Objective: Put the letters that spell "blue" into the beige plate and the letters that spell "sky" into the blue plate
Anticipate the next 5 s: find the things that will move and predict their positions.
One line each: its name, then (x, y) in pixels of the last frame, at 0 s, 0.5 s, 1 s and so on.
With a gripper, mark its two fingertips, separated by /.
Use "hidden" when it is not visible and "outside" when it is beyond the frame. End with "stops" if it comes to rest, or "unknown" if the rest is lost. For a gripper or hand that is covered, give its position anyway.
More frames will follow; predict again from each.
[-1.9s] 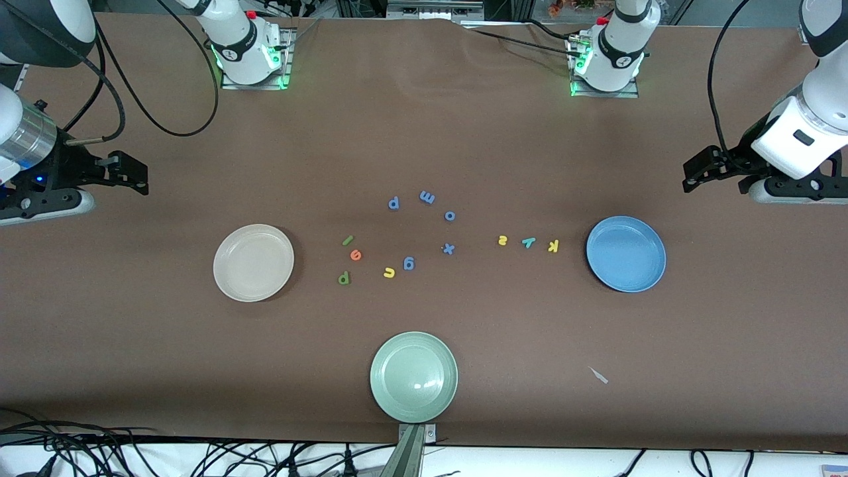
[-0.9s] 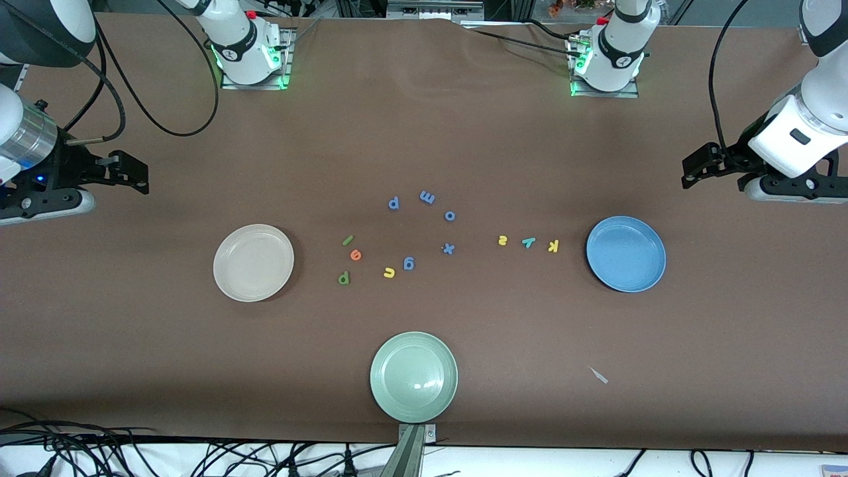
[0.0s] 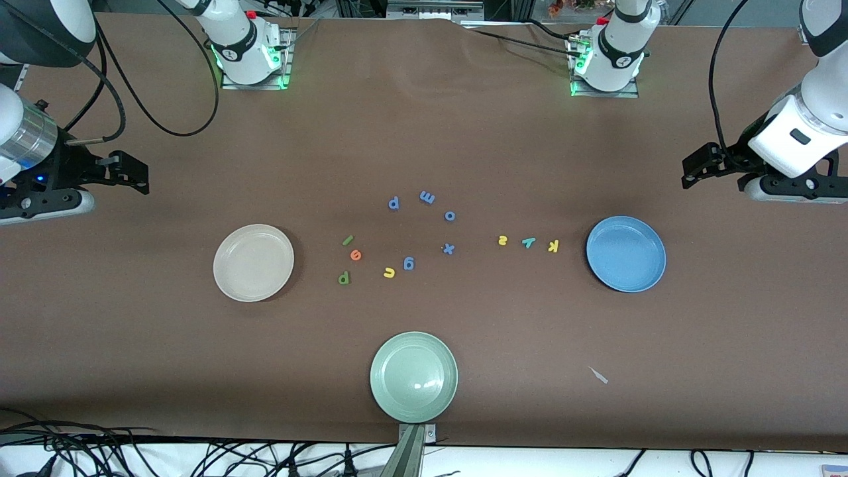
robot's left gripper: (685, 183)/(736, 186) (685, 183)/(736, 186) (685, 183)/(736, 186) (685, 183)/(736, 186) (685, 183)/(736, 186) (685, 183)/(736, 186) (685, 183)/(736, 186) (685, 183)/(736, 186) (684, 182)/(735, 184) (666, 189)/(715, 193) (594, 227)/(636, 236)
robot's right gripper: (90, 198)/(145, 190) (101, 197)/(154, 189) (101, 197)/(154, 189) (101, 198)/(154, 189) (101, 198)/(154, 189) (103, 198)/(156, 189) (104, 198)/(157, 189) (104, 198)/(157, 189) (97, 200)/(150, 192) (104, 206)/(157, 198) (103, 213)/(156, 204)

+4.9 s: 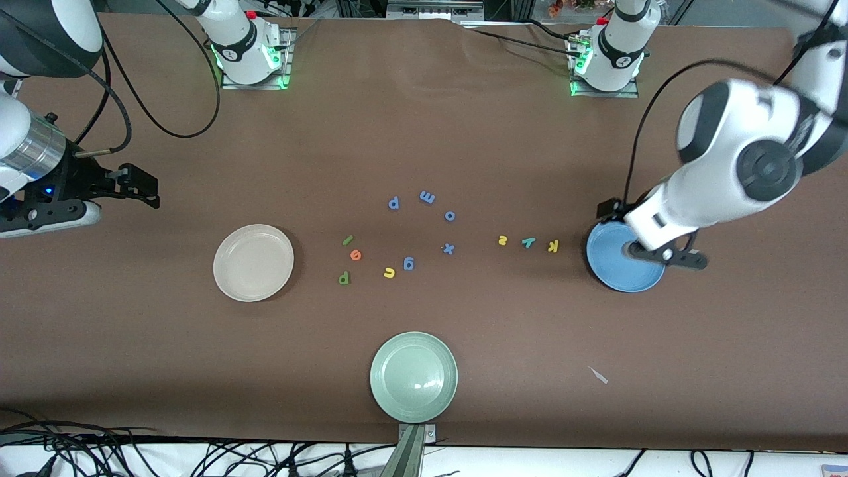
yellow letter k: (553, 246) (553, 246) hidden hidden hidden hidden hidden hidden hidden (615, 262) (615, 262)
robot's left gripper: (602, 220)/(645, 228) (554, 240)/(591, 250) (543, 243)/(576, 253) (543, 241)/(568, 249) (545, 241)/(562, 247) (549, 245)/(557, 248) (589, 251)/(598, 254) (609, 251)/(626, 259) (565, 244)/(597, 264) (517, 233)/(542, 256) (516, 235)/(538, 255)
robot's right gripper: (102, 213)/(155, 204) (100, 215)/(153, 207) (124, 230)/(174, 222) (164, 238)/(211, 227) (219, 246)/(260, 236) (297, 263)/(333, 256) (324, 254)/(358, 249) (327, 245)/(360, 240) (324, 242)/(358, 236) stops

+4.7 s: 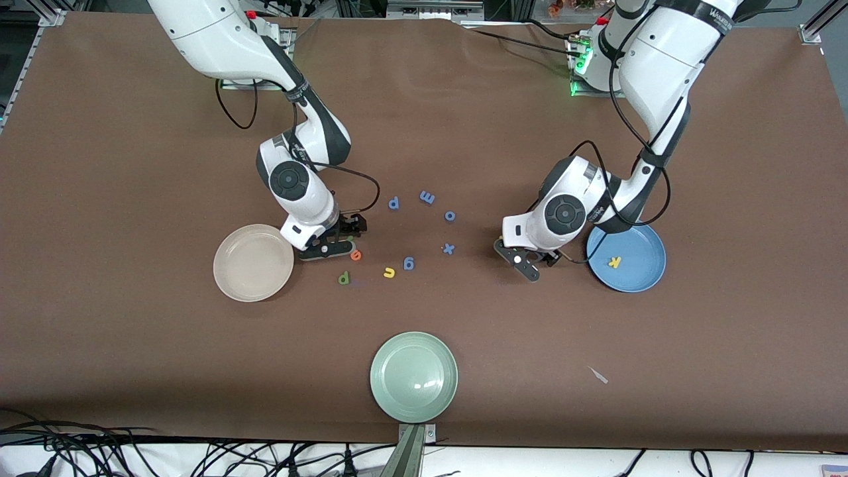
robot's left gripper: (514, 234)/(538, 256) (518, 237)/(537, 255) (524, 242)/(531, 248) (565, 254)/(573, 260) (615, 249)/(625, 259) (569, 237)/(596, 265) (496, 226)/(525, 246) (485, 231)/(514, 246) (492, 237)/(509, 245) (509, 244)/(517, 247) (597, 252)/(605, 256)
robot's right gripper: (324, 239)/(357, 234) (330, 237)/(358, 232) (335, 239)/(361, 233) (337, 240)/(360, 233) (342, 241)/(355, 237) (342, 243)/(352, 240) (340, 244)/(353, 240) (346, 244)/(349, 243) (312, 252)/(315, 250) (255, 259)/(268, 253) (306, 256)/(325, 250)

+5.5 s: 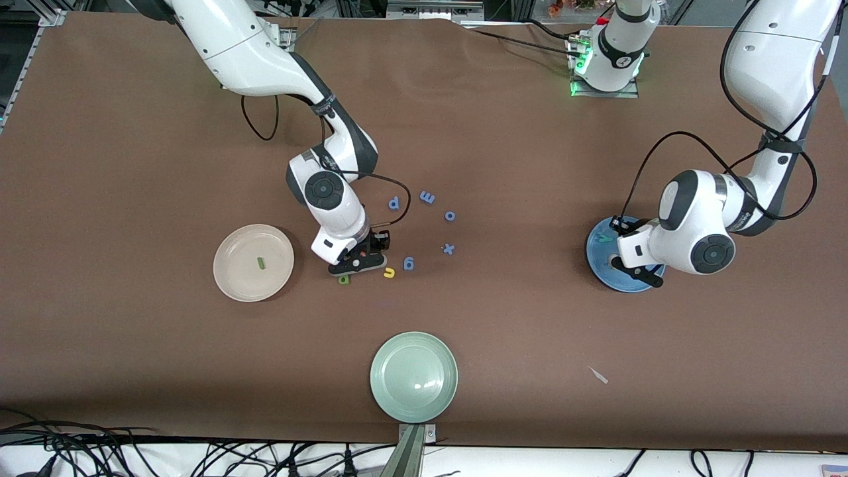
robot's left gripper: (615, 226)/(624, 231) (617, 222)/(651, 240) (626, 216)/(672, 230) (684, 222)/(737, 227) (681, 187)/(733, 189) stops
robot's right gripper: (359, 257)/(378, 253) (349, 263)/(369, 259) (344, 262)/(365, 259) (337, 266)/(356, 262) (342, 267)/(353, 264) (323, 262)/(334, 258) (260, 252)/(271, 248) (268, 257)/(296, 248) (320, 272)/(351, 262) (330, 278)/(355, 270) (336, 278)/(353, 273)

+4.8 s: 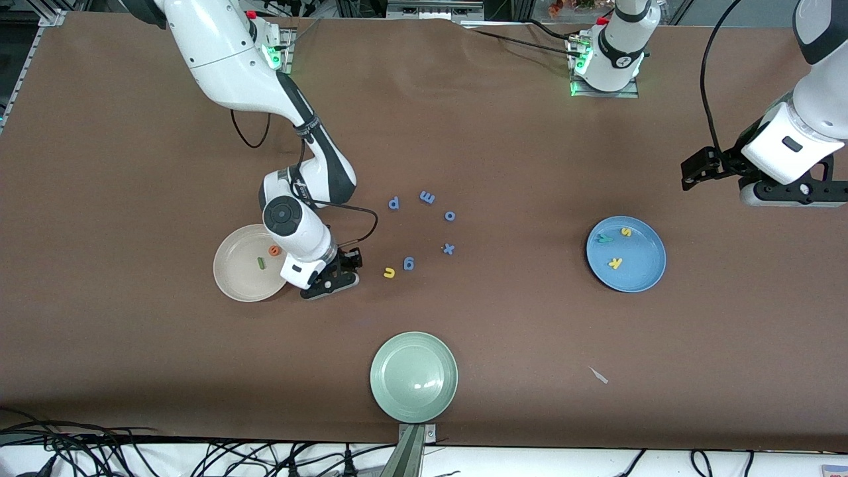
robot's right gripper: (332, 279)/(354, 272) (344, 278)/(348, 276) (336, 280)/(340, 279) (309, 268)/(313, 267) (255, 245)/(258, 243) (255, 252)/(279, 242) (306, 270)/(341, 262) (342, 279)/(376, 268) (357, 287)/(391, 276) (364, 284)/(397, 276) (367, 284)/(394, 277)

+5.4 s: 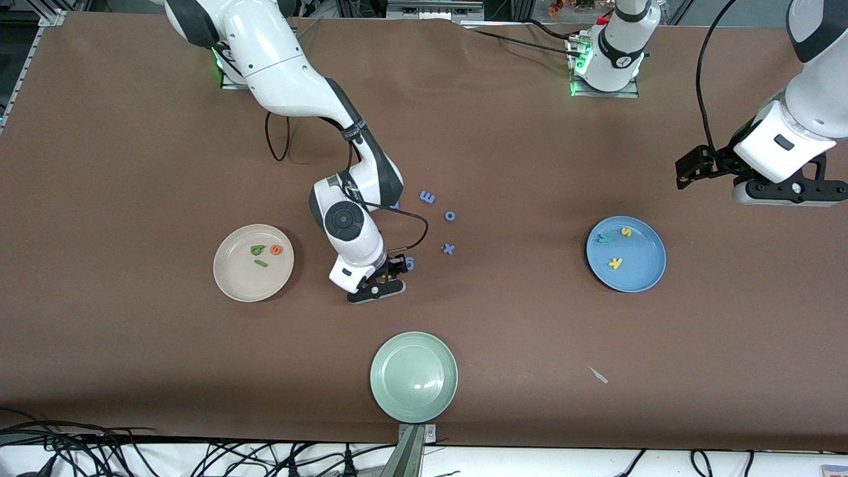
robot's right gripper: (372, 282)/(394, 276) (374, 276)/(389, 273) (373, 274)/(387, 271) (359, 275)/(371, 271) (328, 274)/(343, 269) (357, 271)/(377, 266) (359, 279)/(378, 274) (363, 279)/(375, 275) (362, 280)/(372, 277) (272, 265)/(282, 259) (239, 247)/(264, 234)

